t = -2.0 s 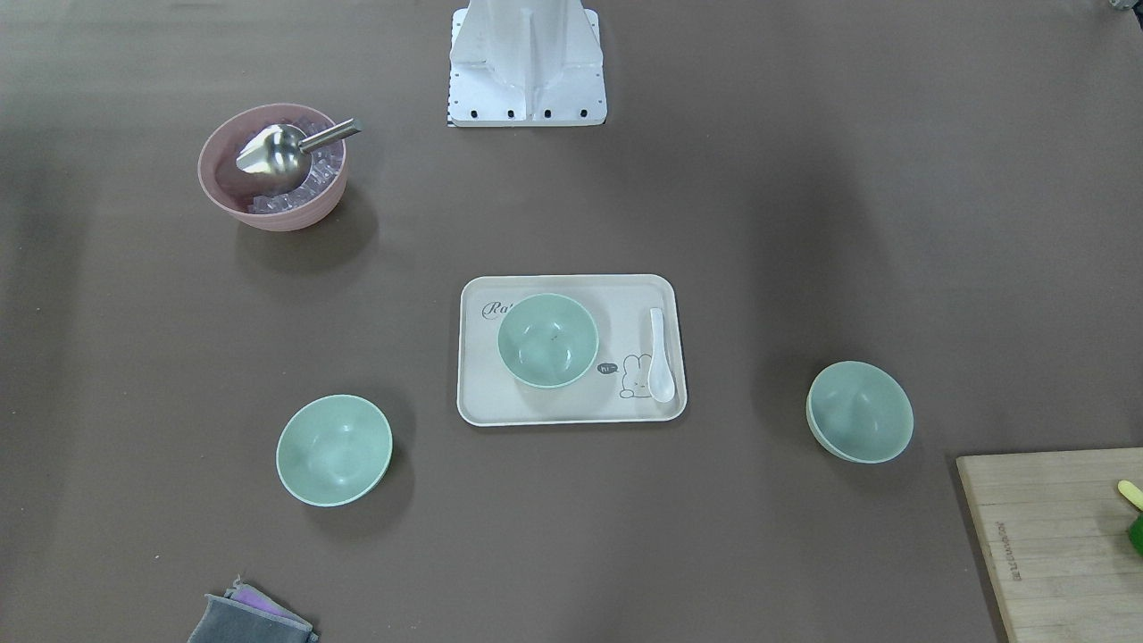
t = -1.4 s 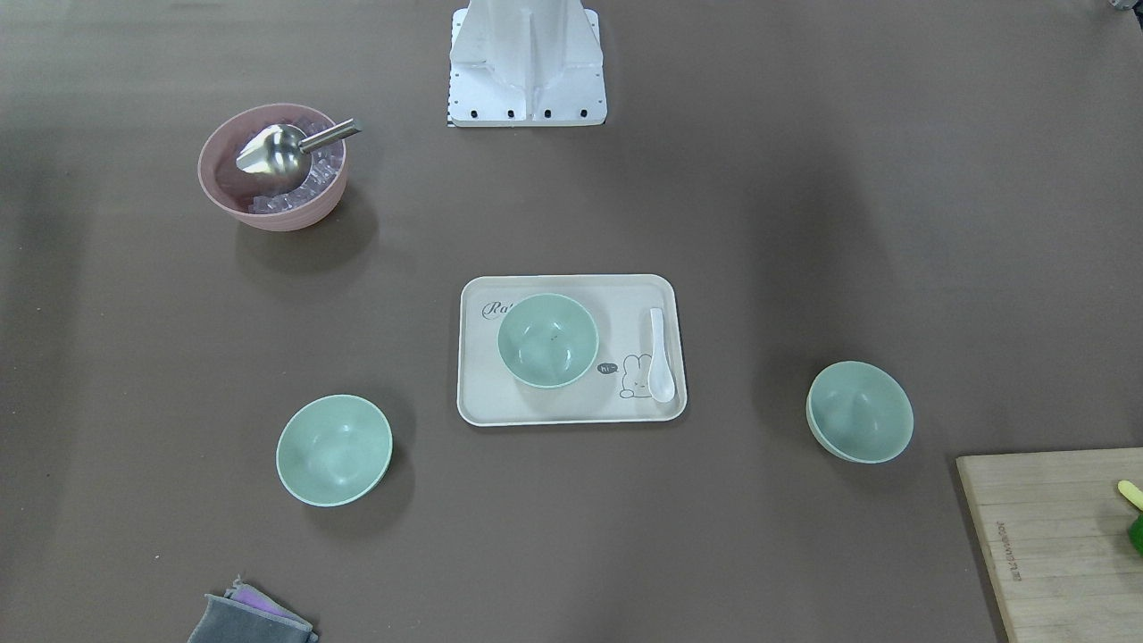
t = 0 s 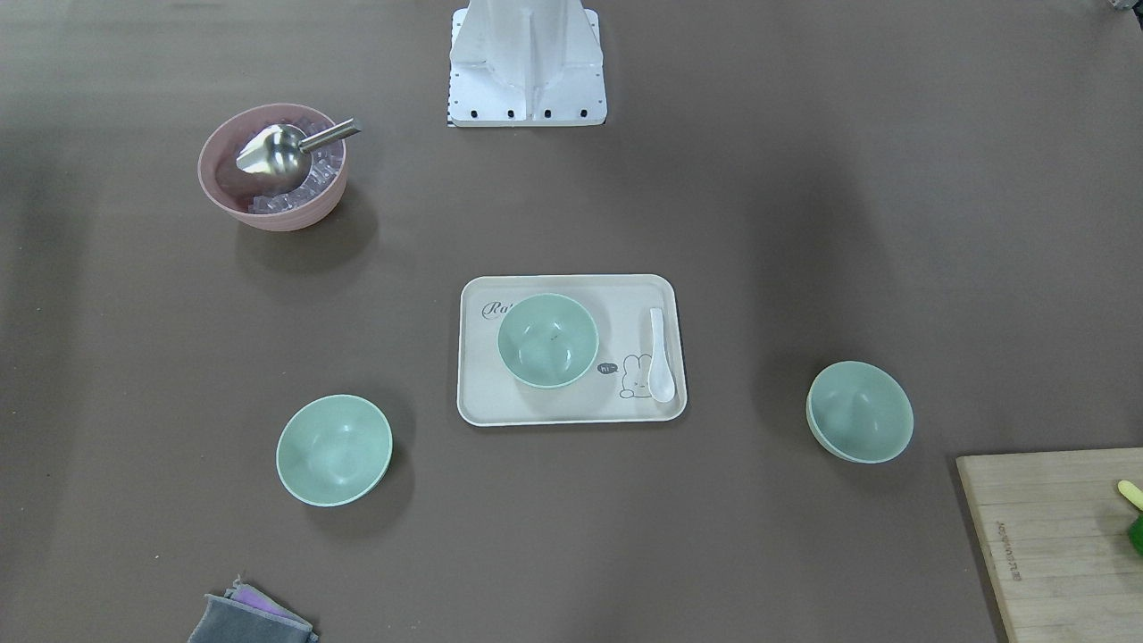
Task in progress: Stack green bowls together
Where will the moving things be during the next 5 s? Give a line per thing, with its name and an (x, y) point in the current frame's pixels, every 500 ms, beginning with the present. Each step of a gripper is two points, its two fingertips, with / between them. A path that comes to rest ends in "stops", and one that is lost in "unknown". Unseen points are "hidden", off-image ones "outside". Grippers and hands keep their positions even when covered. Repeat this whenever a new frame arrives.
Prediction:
robot's left gripper: outside outside outside outside/(1138, 275) outside/(1098, 299) (997, 327)/(934, 330) (931, 349)/(867, 350) (918, 389)/(855, 391) (940, 403)/(875, 405) (927, 417)/(885, 417) (904, 419)/(886, 419)
robot's right gripper: outside outside outside outside outside outside outside outside outside stops

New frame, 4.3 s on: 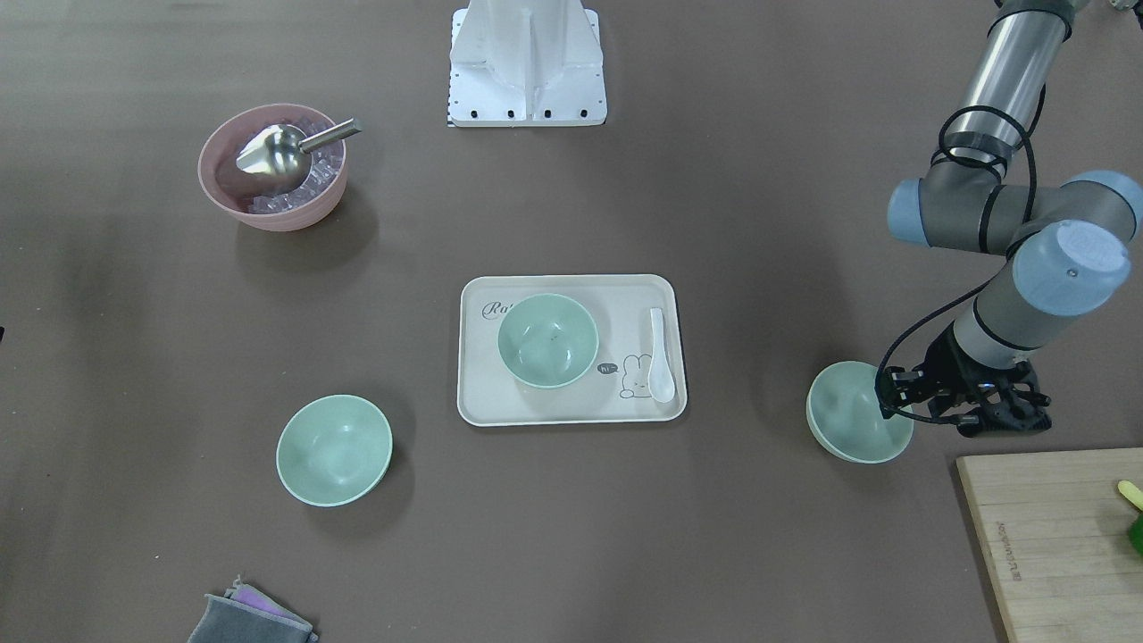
green bowl: (859, 413) (855, 414) (851, 416) (822, 423) (794, 429) (776, 432) (762, 427) (695, 400) (634, 381) (590, 359) (562, 336)
green bowl: (334, 450) (334, 450) (334, 450) (334, 450) (334, 450) (334, 450) (335, 449) (341, 436) (351, 435) (356, 443) (352, 447)
robot's left gripper: (935, 411)/(880, 412) (919, 419)/(885, 420) (898, 417)/(895, 418) (920, 423)/(917, 424) (850, 428)/(848, 429) (821, 425)/(818, 426) (815, 424)/(812, 424) (742, 394)/(739, 395) (678, 373)/(675, 373) (636, 355)/(633, 355) (604, 320)/(602, 321)
robot's right gripper: outside (1, 338)/outside (5, 341)/outside (130, 365)/(48, 365) (280, 415)/(209, 415) (316, 433)/(249, 432) (323, 441)/(271, 439) (305, 438)/(299, 438) (310, 439)/(306, 439) stops

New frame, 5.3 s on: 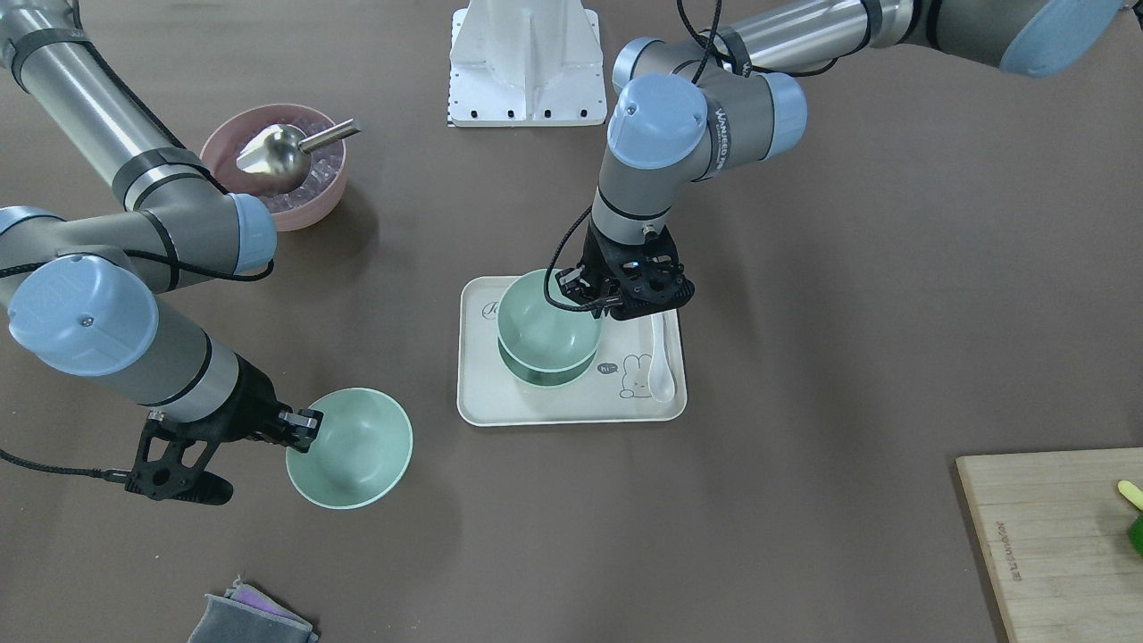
green bowl: (348, 448) (346, 449) (343, 450) (342, 450) (341, 450) (342, 449) (344, 448) (365, 438) (438, 407) (510, 376) (533, 356)
robot's left gripper: (598, 314)/(595, 314) (596, 314)/(594, 314) (597, 319)/(594, 320) (592, 327)/(589, 328) (592, 330)/(590, 331) (594, 332)/(592, 333) (593, 333)/(584, 334) (624, 331)/(572, 342) (710, 344)/(643, 354) (813, 348)/(744, 352) (824, 349)/(756, 353)
robot's right gripper: (308, 446)/(304, 446) (304, 448)/(300, 447) (303, 447)/(299, 447) (301, 447)/(298, 447) (301, 447)/(297, 447) (301, 447)/(297, 447) (301, 447)/(297, 446) (308, 440)/(304, 439) (360, 414)/(356, 413) (466, 377)/(462, 376) (499, 353)/(495, 352)

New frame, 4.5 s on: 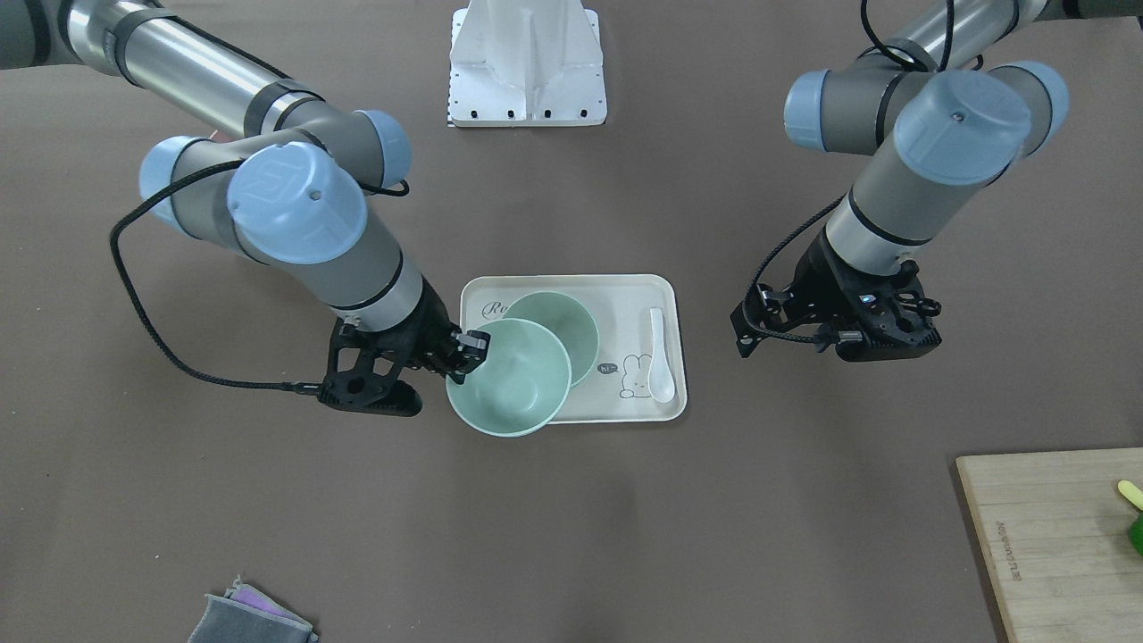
green bowl: (509, 377) (532, 357) (548, 343) stops
robot's left gripper: (812, 348)/(743, 352) (824, 349)/(755, 353) (825, 350)/(756, 353) (824, 350)/(755, 354) (824, 350)/(755, 355) (862, 350)/(793, 355) (1064, 310)/(987, 314) outside outside stops
robot's right gripper: (464, 378)/(460, 377) (499, 353)/(495, 353) (505, 346)/(501, 346) (507, 344)/(503, 344) (525, 347)/(482, 345) (497, 334)/(427, 330) (345, 279)/(267, 274) (70, 283)/outside outside outside outside

